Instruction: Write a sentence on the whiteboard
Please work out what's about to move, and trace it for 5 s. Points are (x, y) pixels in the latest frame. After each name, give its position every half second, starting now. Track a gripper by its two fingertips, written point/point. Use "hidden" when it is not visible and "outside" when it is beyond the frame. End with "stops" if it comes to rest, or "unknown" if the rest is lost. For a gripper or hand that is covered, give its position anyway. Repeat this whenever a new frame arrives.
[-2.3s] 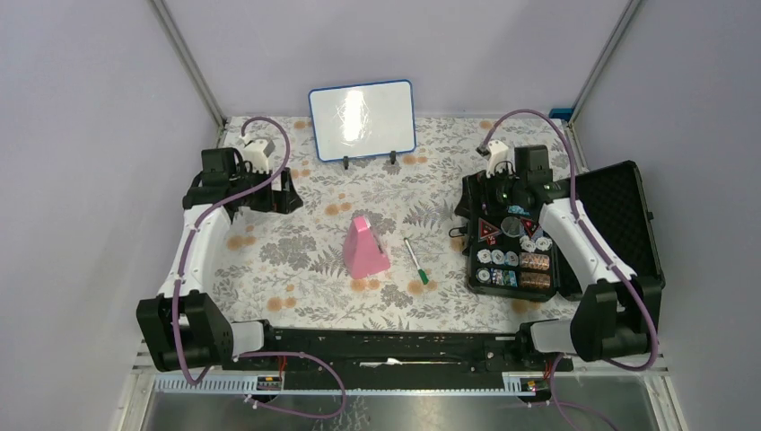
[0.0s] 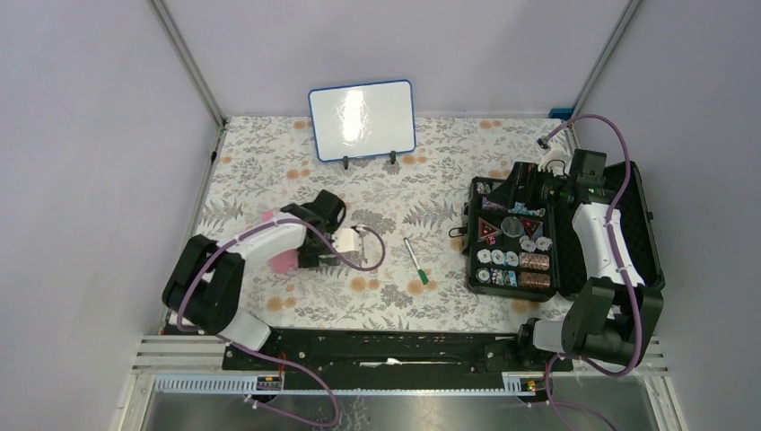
pink metronome-shaped object: (282, 245) (246, 245) (234, 246) stops
robot's left gripper: (304, 233)/(306, 261) (255, 236)/(256, 263) (288, 196)/(286, 226) (349, 186)/(336, 209) (358, 182)/(339, 196) (351, 171)/(335, 184) (350, 166)/(341, 175) (349, 167)/(346, 169) (349, 178)/(349, 178) (361, 193)/(351, 204) (329, 146)/(342, 171)
robot's right gripper: (488, 196)/(509, 196) (487, 197)/(507, 196) (486, 197)/(506, 197) (486, 199)/(505, 199) (485, 199)/(505, 200) (485, 199)/(505, 200) (485, 200)/(504, 200) (485, 201)/(504, 202) (485, 201)/(504, 202) (469, 198)/(490, 197) (414, 166)/(439, 164)

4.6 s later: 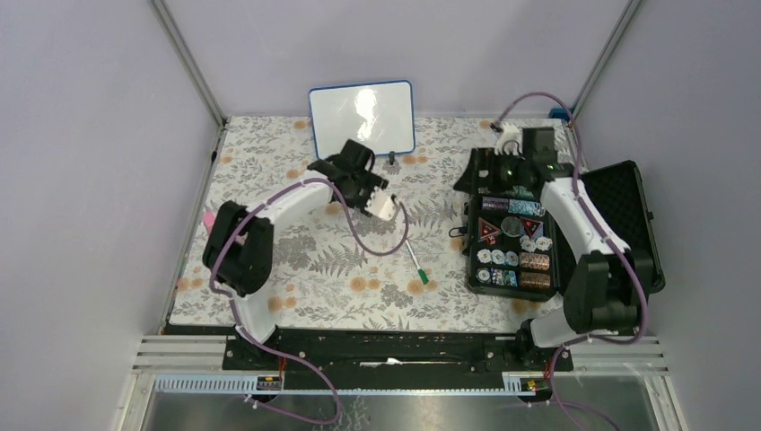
blue-framed whiteboard: (361, 120) (361, 120) (361, 120) (361, 120) (361, 120) (361, 122) (362, 131) (366, 160) (361, 183) (354, 193) (352, 195)
robot's left gripper: (364, 181)/(357, 197) (315, 142)/(334, 163) (293, 129)/(322, 138) (292, 131)/(322, 140) (292, 132)/(322, 140) (293, 135)/(323, 143) (293, 140)/(324, 147) (289, 148)/(320, 150) (287, 154)/(318, 153) stops
robot's right gripper: (454, 186)/(478, 184) (404, 163)/(426, 161) (380, 159)/(396, 157) (383, 159)/(397, 158) (385, 161)/(397, 159) (389, 158)/(394, 158) (394, 167)/(397, 166) (402, 193)/(405, 193) (400, 216)/(403, 215) (392, 225)/(395, 223) (381, 232)/(399, 220)

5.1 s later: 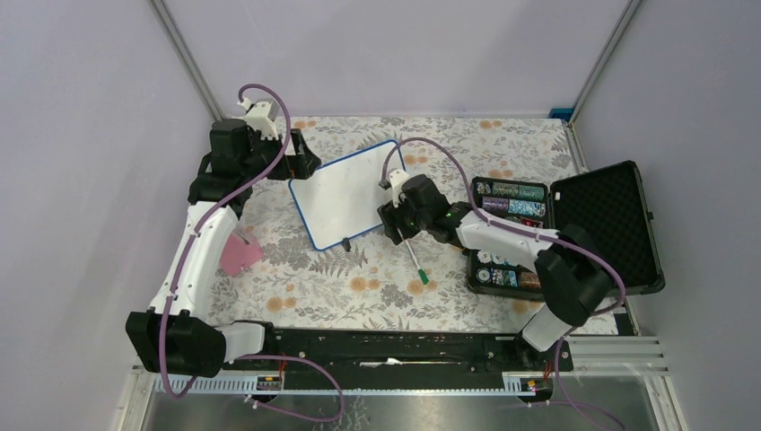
white marker pen: (414, 257) (414, 257) (414, 257) (413, 253) (405, 224) (395, 179) (390, 170) (389, 174) (373, 179) (382, 203) (390, 210)
green marker cap: (423, 276) (423, 276) (424, 276) (426, 268) (415, 242) (400, 203) (393, 196) (385, 200) (384, 149) hidden hidden
robot's left gripper: (288, 159)/(319, 160) (290, 156)/(321, 160) (290, 159)/(321, 162) (291, 159)/(321, 162) (310, 158)/(335, 166) (367, 169)/(382, 178) (391, 185)/(402, 190) (395, 190)/(396, 191) (360, 196)/(361, 198) (368, 217)/(369, 220) (370, 221)/(370, 224)
robot's right gripper: (386, 233)/(402, 220) (407, 261)/(419, 251) (408, 255)/(412, 251) (411, 253)/(411, 253) (402, 197)/(402, 197) (392, 156)/(392, 156) (388, 159)/(388, 159) (382, 157)/(393, 158) (399, 175)/(411, 173) (387, 200)/(396, 198) (381, 211)/(387, 210)

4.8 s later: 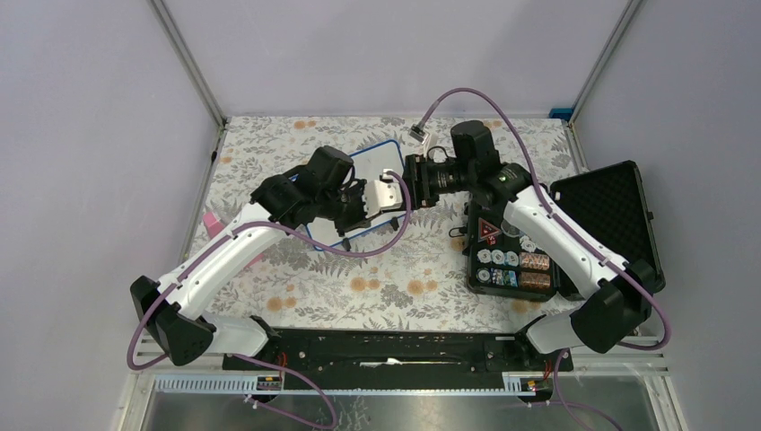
white marker pen: (390, 210) (390, 210) hidden hidden (396, 206) (394, 207) (395, 206) (402, 204) (422, 191) (444, 177) (452, 174)
robot's left gripper: (370, 221)/(370, 224) (371, 222)/(372, 225) (374, 222)/(374, 225) (373, 224)/(374, 227) (349, 194)/(358, 218) (362, 202)/(367, 219) (367, 215)/(368, 218) (374, 211)/(375, 214) (346, 238)/(347, 241) (355, 255)/(356, 258) (379, 273)/(379, 276)
robot's right gripper: (382, 208)/(389, 207) (381, 213)/(386, 212) (379, 216)/(384, 215) (380, 218)/(382, 218) (386, 206)/(387, 206) (383, 207)/(384, 207) (383, 207)/(384, 207) (394, 203)/(395, 203) (423, 185)/(424, 185) (441, 171)/(443, 171) (444, 177)/(446, 178)

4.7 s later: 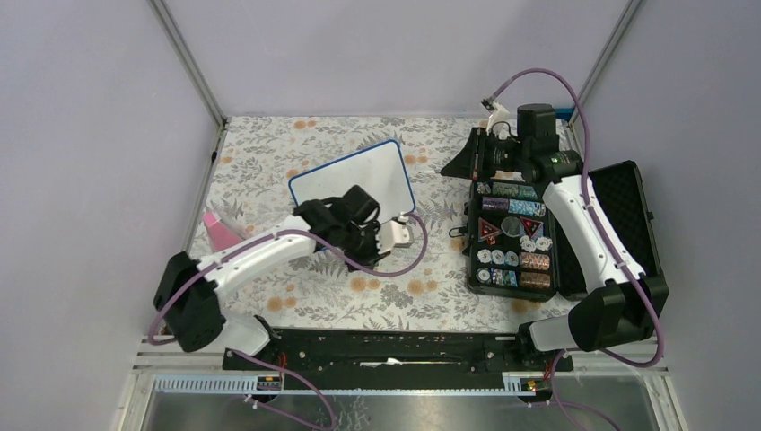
blue-framed whiteboard: (352, 195) (352, 195) (352, 195) (352, 195) (352, 195) (352, 195) (350, 195) (347, 197) (352, 207) (357, 217) (359, 221)
robot's left gripper: (371, 266)/(372, 269) (381, 277)/(382, 279) (383, 278)/(384, 284) (380, 275)/(382, 291) (364, 252)/(356, 274) (350, 245)/(337, 261) (354, 246)/(342, 258) (354, 249)/(351, 253) (364, 269)/(360, 272) (371, 276)/(362, 285) (389, 236)/(378, 263)
robot's right gripper: (443, 171)/(444, 171) (444, 183)/(446, 183) (444, 181)/(445, 181) (444, 181)/(445, 181) (445, 181)/(446, 181) (446, 184)/(447, 184) (445, 185)/(446, 185) (445, 185)/(446, 185) (445, 186)/(447, 187) (445, 187)/(446, 187) (445, 175)/(446, 175)

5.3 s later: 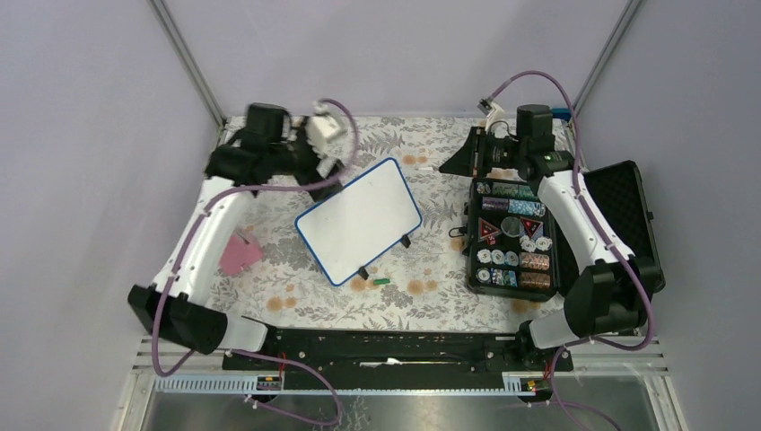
white marker pen: (445, 169) (388, 196) (365, 218) (358, 227) (375, 211) (376, 213) (389, 208) (449, 173) stops
robot's left gripper: (324, 159)/(344, 187) (299, 183)/(315, 188) (309, 202)/(320, 202) (317, 206)/(325, 207) (328, 201)/(329, 201) (329, 199)/(330, 200) (313, 194)/(324, 204) (369, 209)/(367, 235) (373, 264)/(361, 279) (366, 273)/(359, 280) (360, 268)/(356, 271)
robot's right gripper: (439, 169)/(441, 169) (385, 197)/(385, 196) (362, 218)/(363, 217) (354, 227)/(355, 226) (373, 210)/(374, 209) (373, 214)/(373, 213) (382, 213)/(382, 211) (442, 173)/(443, 172) (449, 169)/(450, 168) stops

